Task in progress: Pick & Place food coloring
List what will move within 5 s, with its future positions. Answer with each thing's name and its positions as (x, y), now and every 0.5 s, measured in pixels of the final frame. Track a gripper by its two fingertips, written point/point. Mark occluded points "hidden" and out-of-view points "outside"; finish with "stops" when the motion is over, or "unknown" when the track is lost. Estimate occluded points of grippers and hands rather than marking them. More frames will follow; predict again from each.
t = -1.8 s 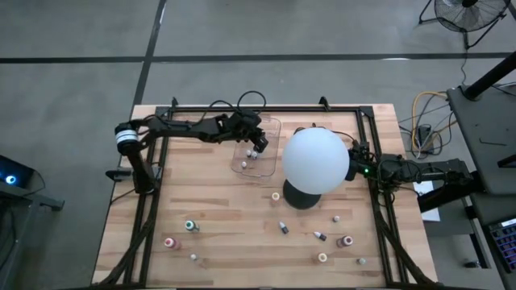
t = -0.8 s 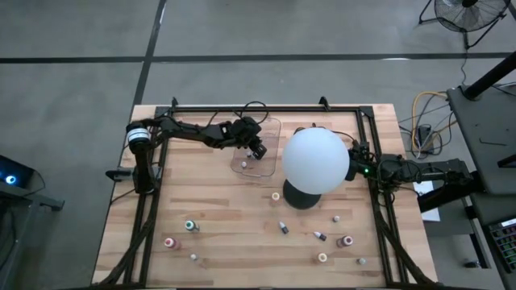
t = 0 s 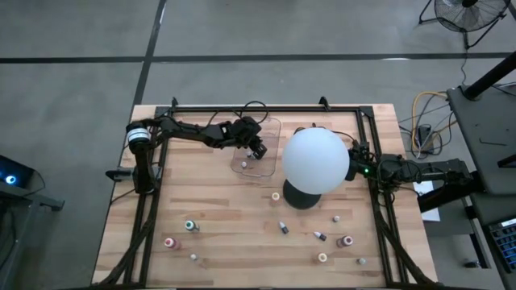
robot's left gripper: (261, 139)/(262, 140) (260, 139)/(262, 142) (262, 131)/(266, 136) (248, 145)/(253, 152) (217, 185)/(223, 194) (223, 216)/(231, 224) (208, 250)/(217, 260) (195, 251)/(202, 262) (192, 248)/(196, 261) (192, 252)/(196, 265) (191, 253)/(195, 265)

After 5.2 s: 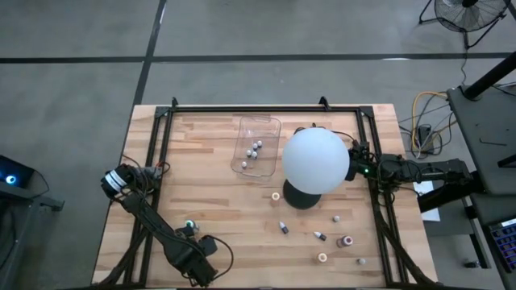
robot's left gripper: (191, 254)/(195, 264) (193, 259)/(194, 261) (205, 258)/(205, 260) (227, 236)/(228, 238) (242, 188)/(242, 189) (242, 150)/(242, 151) (240, 135)/(241, 136) (246, 137)/(246, 138) (247, 141)/(247, 142) (248, 145)/(249, 146) (249, 146)/(249, 148)

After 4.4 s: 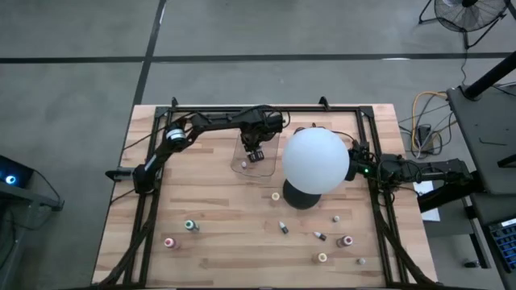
robot's left gripper: (248, 145)/(248, 147) (249, 146)/(250, 147) (248, 144)/(249, 148) (249, 133)/(252, 143) (240, 136)/(244, 148) (230, 155)/(236, 167) (215, 192)/(224, 202) (196, 205)/(204, 216) (196, 207)/(200, 220) (189, 212)/(191, 229) (189, 214)/(192, 230)

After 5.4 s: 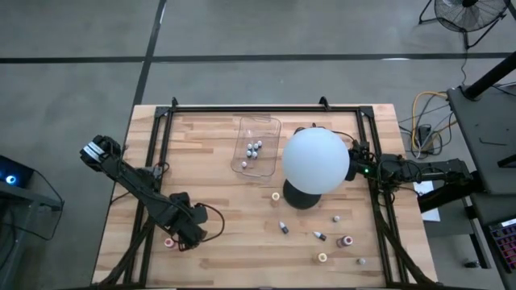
robot's left gripper: (188, 216)/(191, 232) (190, 217)/(192, 233) (190, 218)/(193, 234) (189, 219)/(192, 235) (190, 219)/(192, 235) (190, 219)/(193, 235) (191, 220)/(193, 236) (191, 224)/(192, 233) (196, 221)/(198, 227) (216, 184)/(219, 190) (237, 146)/(241, 150)

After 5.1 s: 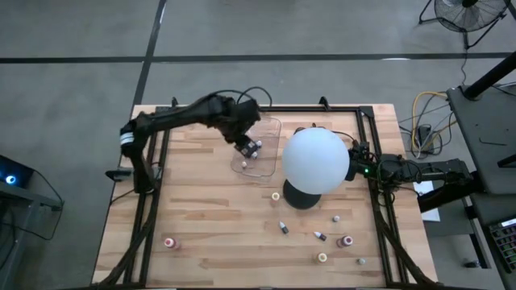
robot's left gripper: (240, 142)/(244, 146) (247, 127)/(250, 131) (250, 132)/(253, 136) (249, 129)/(252, 133) (244, 128)/(251, 137) (240, 124)/(248, 134) (229, 151)/(237, 164) (204, 186)/(214, 197) (176, 206)/(186, 216) (170, 218)/(178, 230) (170, 235)/(177, 248)

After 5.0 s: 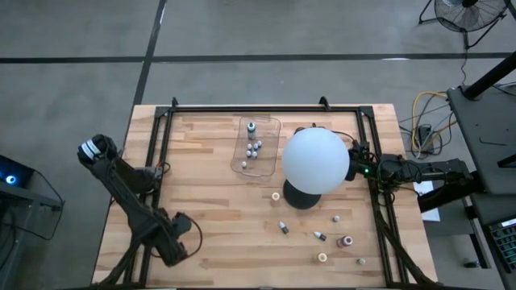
robot's left gripper: (170, 235)/(177, 248) (170, 234)/(176, 248) (169, 236)/(174, 250) (169, 238)/(174, 250) (177, 239)/(179, 245) (196, 216)/(199, 221) (217, 170)/(221, 174) (239, 143)/(243, 148) (256, 132)/(259, 137) (259, 126)/(261, 131) (261, 128)/(263, 133)

